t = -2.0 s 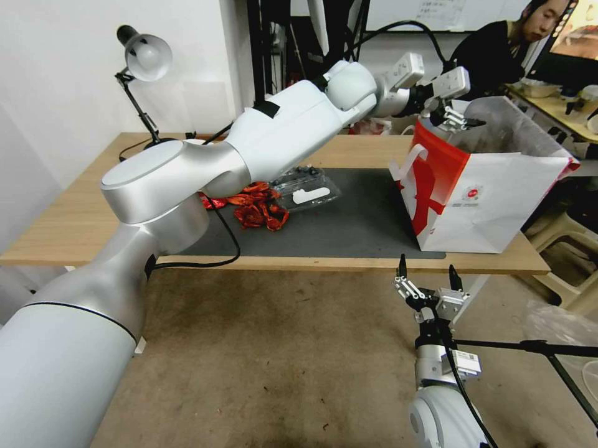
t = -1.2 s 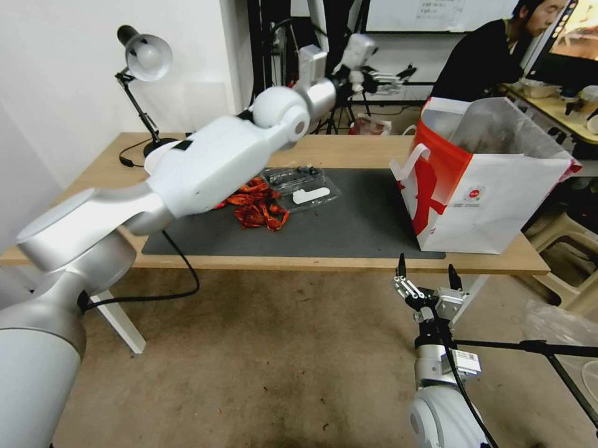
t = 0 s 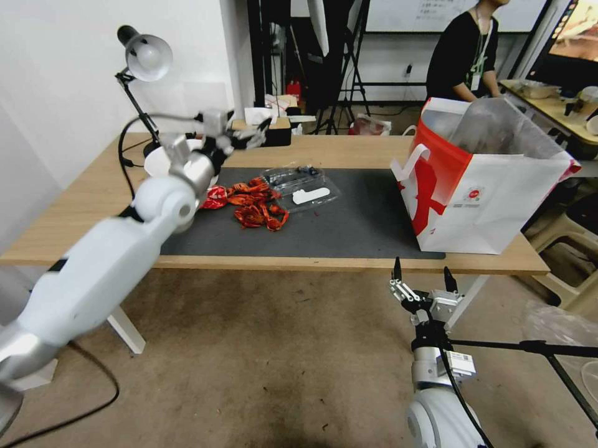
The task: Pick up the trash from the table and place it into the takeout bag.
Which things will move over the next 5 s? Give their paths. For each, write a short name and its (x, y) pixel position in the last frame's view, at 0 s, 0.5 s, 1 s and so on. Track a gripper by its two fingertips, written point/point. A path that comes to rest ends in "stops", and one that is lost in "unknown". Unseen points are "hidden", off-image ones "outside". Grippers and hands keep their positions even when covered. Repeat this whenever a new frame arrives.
robot's left gripper: (235, 112)/(271, 118) (206, 154)/(243, 161) (178, 193)/(216, 197) (161, 219)/(201, 223) (150, 243)/(191, 246) (148, 257)/(190, 259) (158, 227)/(199, 234) (174, 210)/(212, 220) (173, 195)/(206, 207) (178, 192)/(206, 209) (186, 188)/(212, 207)

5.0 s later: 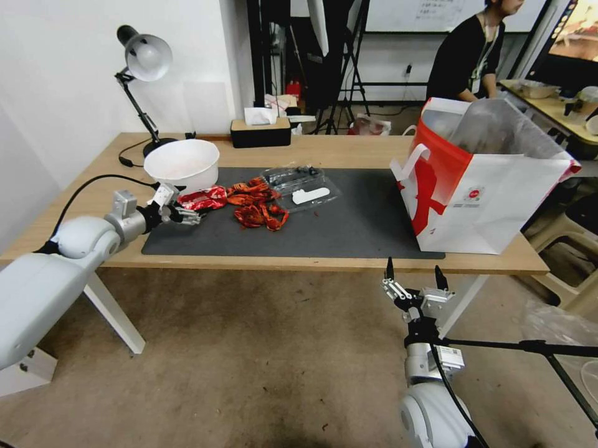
crushed red can: (203, 199) (203, 199) (203, 199) (204, 199) (205, 198) (214, 189) (264, 154) (341, 115) (426, 85) (477, 67) hidden
robot's left gripper: (186, 188)/(212, 207) (185, 189)/(208, 209) (184, 191)/(204, 211) (187, 197)/(198, 211) (189, 199)/(198, 210) (195, 187)/(203, 198) (249, 156)/(258, 168) (322, 101)/(332, 115) (408, 70)/(419, 86) (471, 74)/(482, 91) (474, 88)/(486, 106)

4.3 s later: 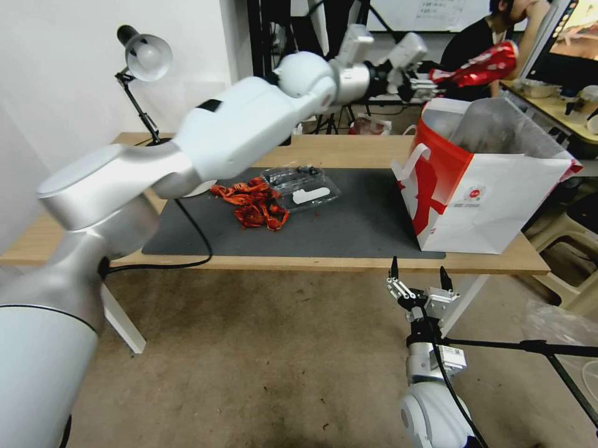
robot's left gripper: (443, 66)/(454, 83) (488, 85)/(499, 102) (466, 83)/(486, 112) (425, 72)/(457, 99) (360, 64)/(397, 77) (310, 87)/(344, 97) (233, 116)/(266, 123) (197, 156)/(230, 161) (179, 179)/(215, 184) (170, 206)/(208, 212) (159, 234)/(199, 238)

